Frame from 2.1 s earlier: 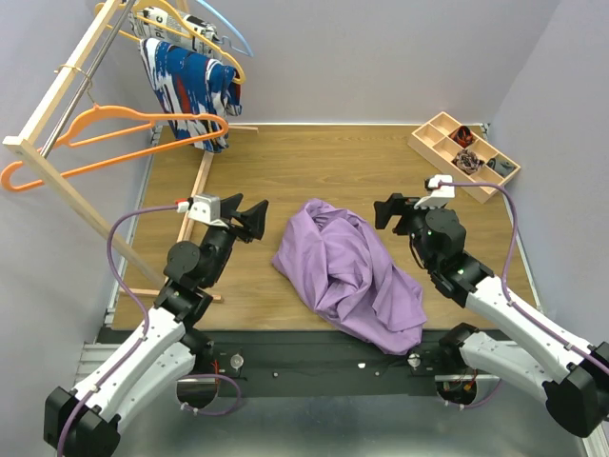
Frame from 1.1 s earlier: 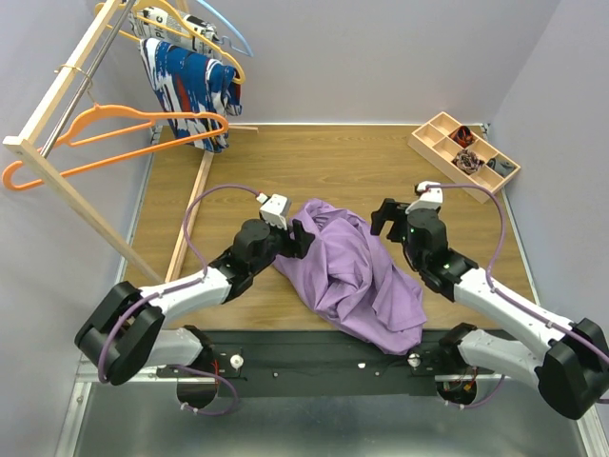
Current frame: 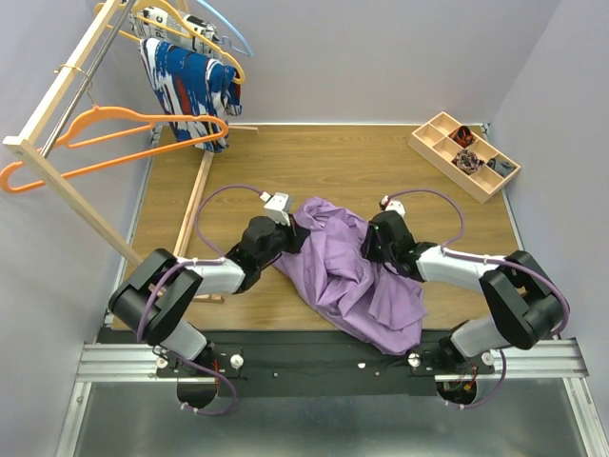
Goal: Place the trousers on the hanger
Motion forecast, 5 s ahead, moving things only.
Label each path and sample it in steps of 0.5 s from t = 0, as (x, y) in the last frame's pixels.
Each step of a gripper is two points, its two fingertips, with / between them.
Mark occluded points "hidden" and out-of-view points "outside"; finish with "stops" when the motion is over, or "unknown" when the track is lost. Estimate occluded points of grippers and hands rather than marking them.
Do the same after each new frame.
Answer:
purple trousers: (350, 276) (335, 244) (335, 229) (324, 238) (323, 238) (322, 241) (320, 241) (317, 248) (312, 250) stops
robot's left gripper: (309, 230)/(309, 230) (258, 195)/(258, 195) (231, 193)/(231, 193) (237, 197)/(237, 197) (235, 194)/(235, 194) (239, 178)/(256, 178) (238, 182)/(262, 185) (237, 191)/(261, 192) (262, 202)/(284, 207) (294, 215)/(313, 224) (305, 231)/(322, 240)
robot's right gripper: (362, 247)/(369, 248) (374, 213)/(374, 213) (400, 188)/(402, 188) (378, 199)/(410, 203) (373, 234)/(402, 239) (384, 240)/(384, 240) (350, 201)/(350, 201) (276, 250)/(279, 248) (311, 211)/(341, 206) (347, 228)/(376, 230) (341, 234)/(368, 237)

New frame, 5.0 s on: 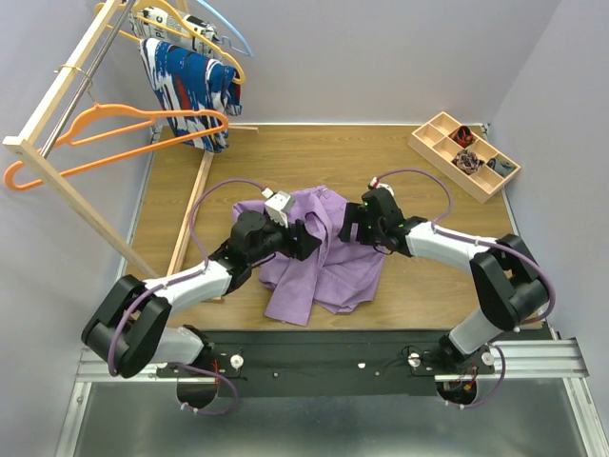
purple trousers: (312, 250) (313, 250) (346, 239) (362, 227) (366, 232) stops
orange plastic hanger: (114, 141) (113, 145) (114, 142) (111, 145) (103, 145) (102, 144) (101, 149) (101, 147) stops
robot's left gripper: (305, 231)/(322, 240) (318, 241)/(318, 241) (282, 204)/(282, 204) (217, 192)/(217, 192) (182, 182)/(182, 182) (196, 177)/(215, 174) (209, 187)/(232, 183) (201, 208)/(226, 202) (203, 209)/(216, 207) (207, 207)/(211, 206) (200, 198)/(200, 198)
robot's right gripper: (341, 234)/(368, 237) (351, 237)/(352, 237) (399, 209)/(399, 209) (438, 215)/(438, 215) (453, 219)/(453, 219) (443, 209)/(466, 223) (395, 201)/(421, 210) (354, 227)/(380, 232) (357, 235)/(381, 240) (357, 236)/(381, 241) (368, 242)/(376, 244)

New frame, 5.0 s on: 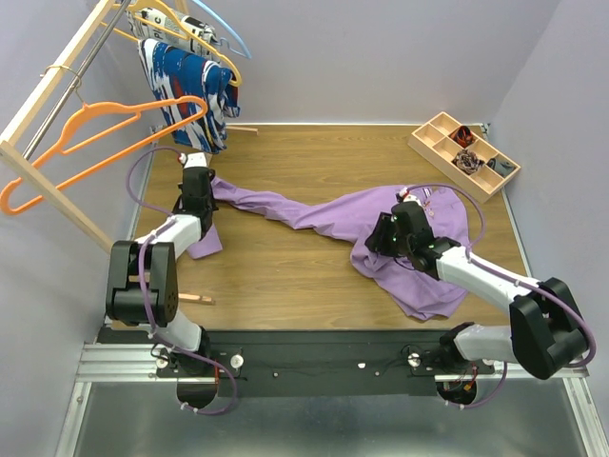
purple trousers: (366, 234) (364, 229) (364, 228) (362, 231) (357, 235) (344, 249) (333, 254) (333, 254) (335, 255) (345, 259) (359, 263)
orange plastic hanger: (101, 144) (101, 149) (97, 158) (103, 155) (106, 153) (101, 154) (100, 155) (106, 153) (102, 154) stops
robot's left gripper: (201, 200)/(201, 200) (178, 166)/(178, 166) (174, 163)/(174, 163) (188, 159)/(208, 155) (217, 169)/(237, 167) (215, 168)/(236, 166) (220, 169)/(240, 168) (256, 176)/(276, 178) (281, 176)/(301, 180) (284, 170)/(303, 172) (266, 189)/(285, 189)
robot's right gripper: (366, 241)/(377, 244) (388, 234)/(388, 234) (438, 215)/(438, 215) (399, 208)/(399, 208) (295, 256)/(295, 256) (206, 286)/(206, 286) (272, 256)/(302, 243) (422, 207)/(448, 225) (425, 216)/(448, 236) (439, 238)/(439, 238) (487, 267)/(487, 267)

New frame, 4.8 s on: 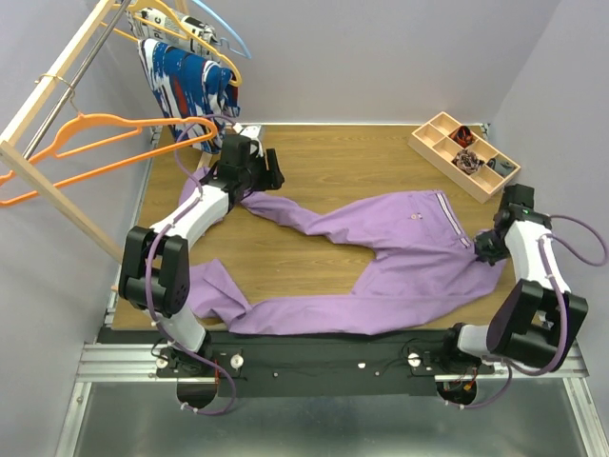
purple trousers: (356, 262) (363, 266) (369, 268) stops
robot's left gripper: (265, 180)/(284, 179) (263, 198)/(281, 199) (257, 200)/(275, 200) (256, 203)/(275, 202) (254, 206)/(273, 205) (253, 207)/(272, 206) (260, 211)/(279, 212) (270, 213)/(288, 212) (280, 205)/(296, 200) (279, 206)/(294, 200) (287, 201)/(287, 201)
robot's right gripper: (478, 259)/(478, 259) (484, 221)/(495, 241) (396, 186)/(410, 200) (358, 191)/(371, 204) (357, 200)/(371, 212) (360, 213)/(365, 217) (376, 199)/(376, 199) (389, 209)/(389, 209) stops

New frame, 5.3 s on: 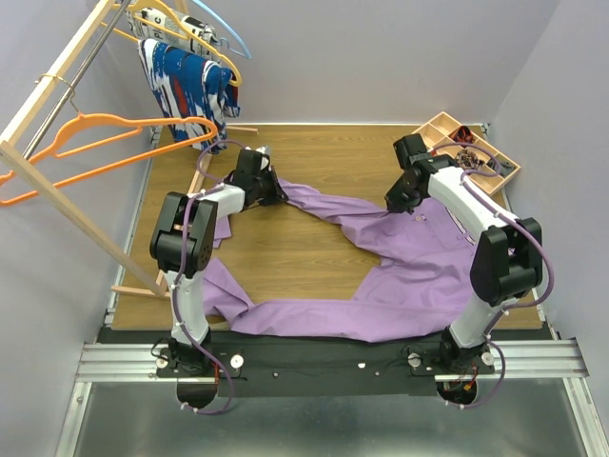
orange plastic hanger: (101, 154) (101, 160) (94, 172) (87, 185) (81, 195) (82, 194) (81, 189) (79, 188) (79, 192) (84, 194) (90, 195)
robot's left gripper: (286, 197)/(286, 197) (283, 160)/(283, 160) (279, 174)/(279, 174) (277, 160)/(289, 163) (253, 227)/(273, 231) (265, 221)/(267, 222) (247, 210)/(247, 210) (230, 200)/(230, 200) (218, 169)/(226, 167) (231, 184)/(246, 184) (237, 194)/(252, 193)
robot's right gripper: (391, 210)/(391, 210) (410, 189)/(410, 189) (420, 181)/(420, 181) (444, 192)/(444, 192) (445, 206)/(445, 206) (441, 210)/(441, 210) (442, 210)/(442, 210) (443, 211)/(443, 211) (444, 215)/(444, 215) stops

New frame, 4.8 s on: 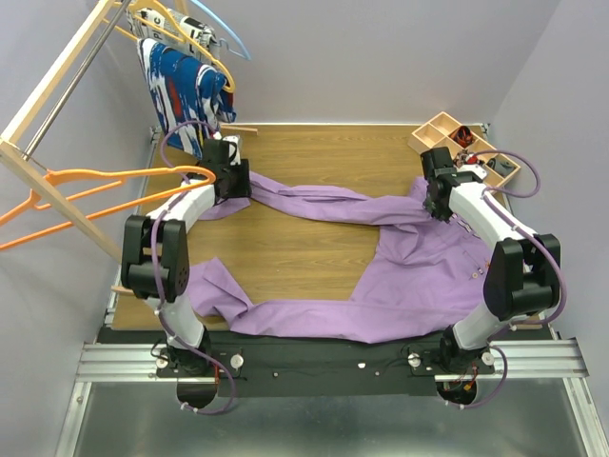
purple trousers: (367, 259) (367, 259) (367, 259) (366, 259) (364, 258) (363, 257) (360, 255) (359, 255) (356, 253) stops
orange plastic hanger: (91, 195) (88, 194) (87, 193) (82, 193) (75, 191) (73, 185) (72, 183) (72, 181) (69, 173) stops
robot's left gripper: (236, 191)/(251, 190) (239, 195)/(254, 194) (244, 201)/(244, 201) (219, 190)/(219, 190) (191, 163)/(191, 163) (185, 145)/(185, 145) (178, 137)/(178, 137) (168, 141)/(168, 141) (157, 136)/(157, 136) (151, 138)/(151, 138) (150, 139)/(150, 139)
robot's right gripper: (440, 215)/(440, 215) (439, 217)/(439, 217) (438, 217)/(438, 217) (438, 217)/(438, 217) (438, 217)/(438, 217) (438, 219)/(438, 219) (416, 227)/(416, 227) (402, 198)/(428, 209) (440, 210)/(463, 226) (442, 229)/(460, 243) (444, 223)/(466, 242)

